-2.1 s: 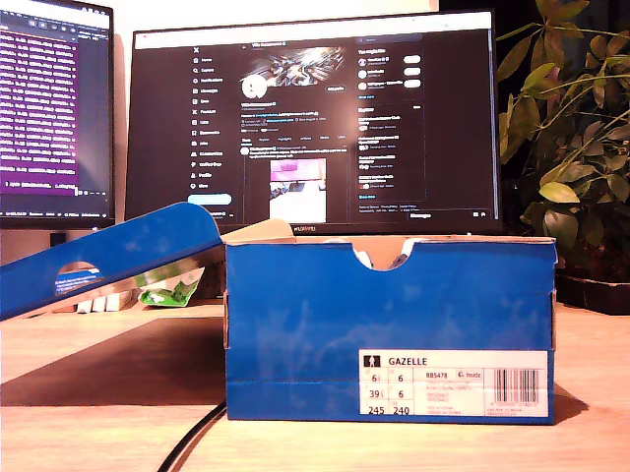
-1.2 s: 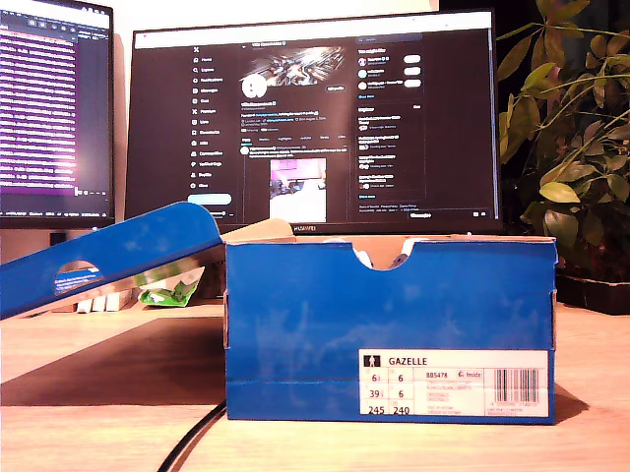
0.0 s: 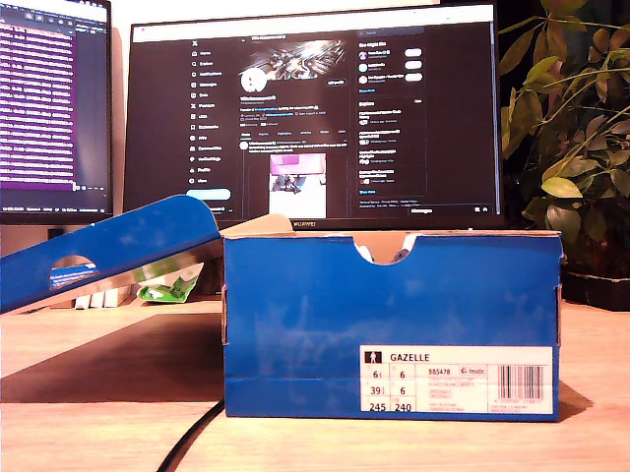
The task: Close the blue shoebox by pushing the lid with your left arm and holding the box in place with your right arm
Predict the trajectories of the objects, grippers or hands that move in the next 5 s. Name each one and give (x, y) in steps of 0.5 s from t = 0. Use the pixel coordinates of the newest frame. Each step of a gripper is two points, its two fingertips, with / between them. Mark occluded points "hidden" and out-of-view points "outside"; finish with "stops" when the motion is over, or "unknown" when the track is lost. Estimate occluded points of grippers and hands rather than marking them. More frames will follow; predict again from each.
blue shoebox: (349, 315) (349, 315) (349, 315) (359, 304) (362, 290) (358, 277) (317, 283) (321, 312) (321, 315) (320, 325) (319, 333)
left gripper: outside outside outside outside outside (171, 46)/(171, 51) (280, 115)/(278, 120) (258, 96)/(256, 100) (238, 107)/(236, 112) (222, 113)/(220, 118) (187, 104)/(185, 109)
right gripper: outside outside (534, 299)/(532, 293) (510, 283)/(508, 277) (509, 283)/(507, 277) (496, 281)/(494, 275) (469, 260)/(467, 254) (484, 204)/(482, 198) (464, 192)/(461, 187) (453, 204)/(450, 198) (454, 219)/(451, 213)

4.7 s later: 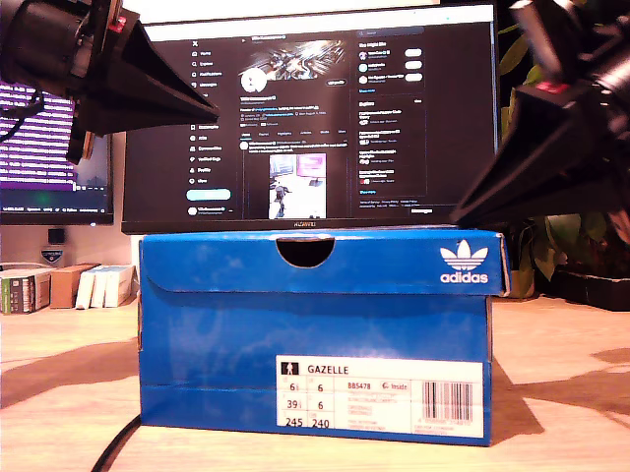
left gripper: (219, 112)/(218, 118) (165, 98)/(163, 103) (55, 29)/(53, 34) (26, 38)/(24, 45) outside outside outside outside outside outside outside
right gripper: (454, 222)/(451, 216) (455, 217)/(452, 211) (505, 158)/(502, 153) outside outside outside outside outside outside outside outside

